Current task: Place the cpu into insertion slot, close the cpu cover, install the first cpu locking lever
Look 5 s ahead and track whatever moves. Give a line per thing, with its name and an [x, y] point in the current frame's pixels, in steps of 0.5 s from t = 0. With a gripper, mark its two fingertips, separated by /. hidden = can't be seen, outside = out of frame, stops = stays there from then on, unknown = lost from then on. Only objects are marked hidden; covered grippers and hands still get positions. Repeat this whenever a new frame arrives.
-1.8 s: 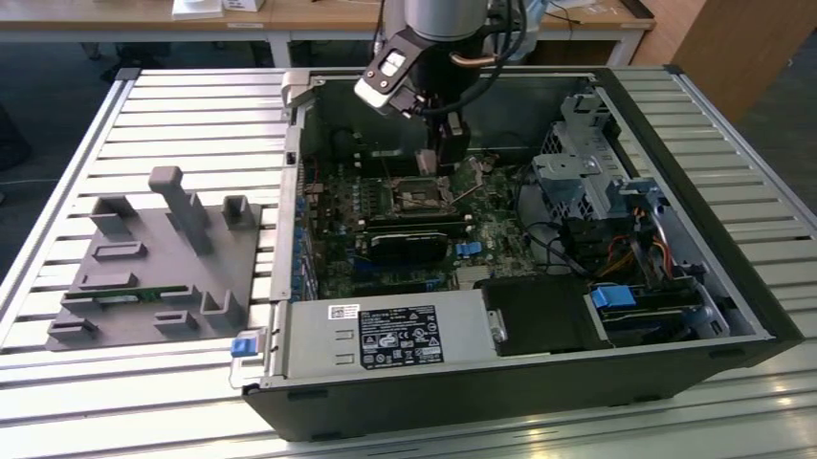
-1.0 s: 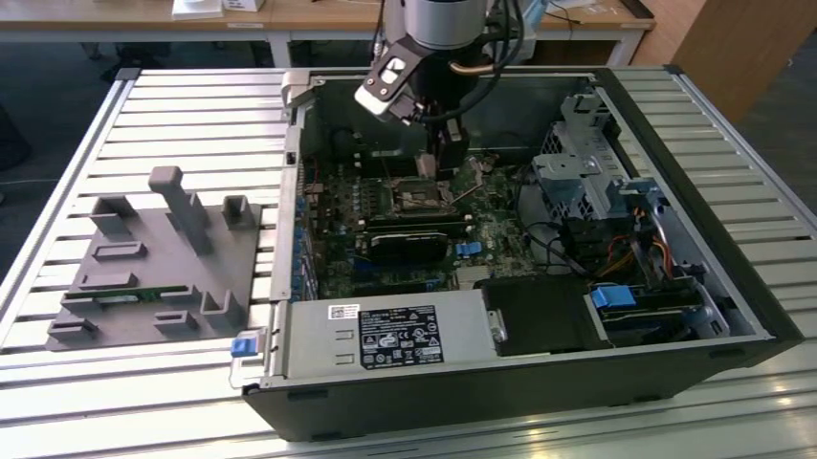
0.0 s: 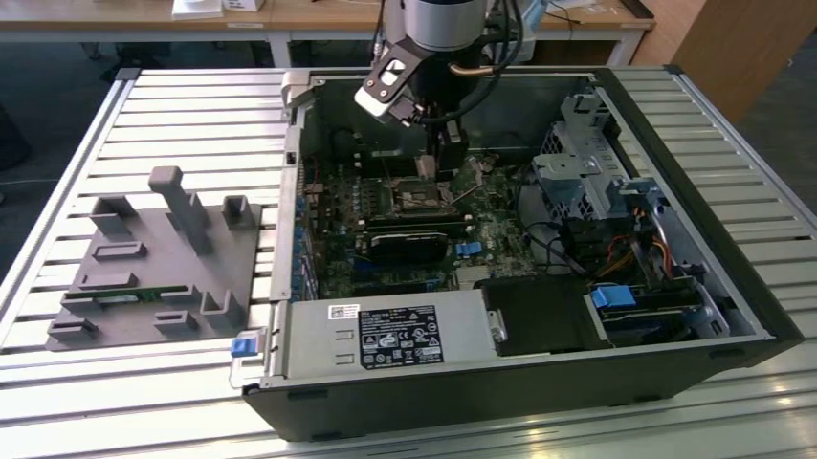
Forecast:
square CPU chip: [434, 176] [434, 176] [434, 176] [433, 177] [433, 178] [433, 179] [432, 180] [430, 182] [428, 183] [424, 186] [422, 190]
gripper: [442, 187]/[435, 163] [442, 187]/[434, 164] [441, 187]/[434, 164] [441, 187]/[434, 164] [440, 188]/[433, 165] [440, 190]/[433, 166] [440, 192]/[433, 169] [438, 192]/[432, 169] [435, 193]/[429, 170] [430, 195]/[424, 173] [428, 197]/[423, 175]

